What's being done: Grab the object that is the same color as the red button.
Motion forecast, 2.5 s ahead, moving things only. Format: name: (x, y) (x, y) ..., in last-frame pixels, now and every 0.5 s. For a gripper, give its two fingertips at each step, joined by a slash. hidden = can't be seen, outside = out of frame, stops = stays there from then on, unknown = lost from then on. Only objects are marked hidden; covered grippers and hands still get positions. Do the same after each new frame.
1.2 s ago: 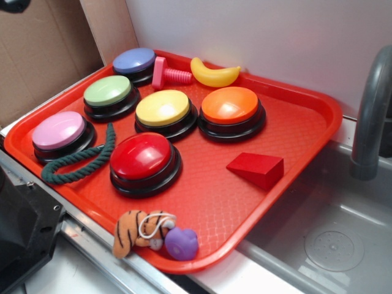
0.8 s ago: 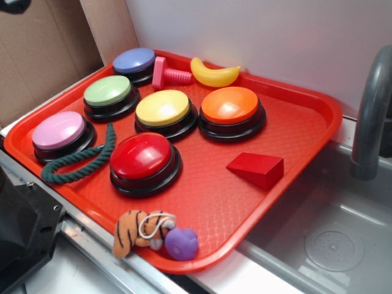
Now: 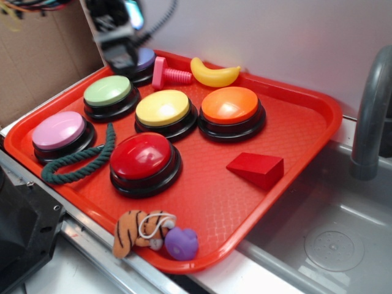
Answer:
red wedge block: (258, 169) (258, 169) (258, 169) (258, 169) (247, 153) (236, 136)
robot's right gripper: (148, 38)/(144, 71) (243, 96)/(219, 135) (278, 140)/(249, 177) (294, 163)/(262, 197) (290, 172)/(265, 198) (241, 123)/(228, 150)

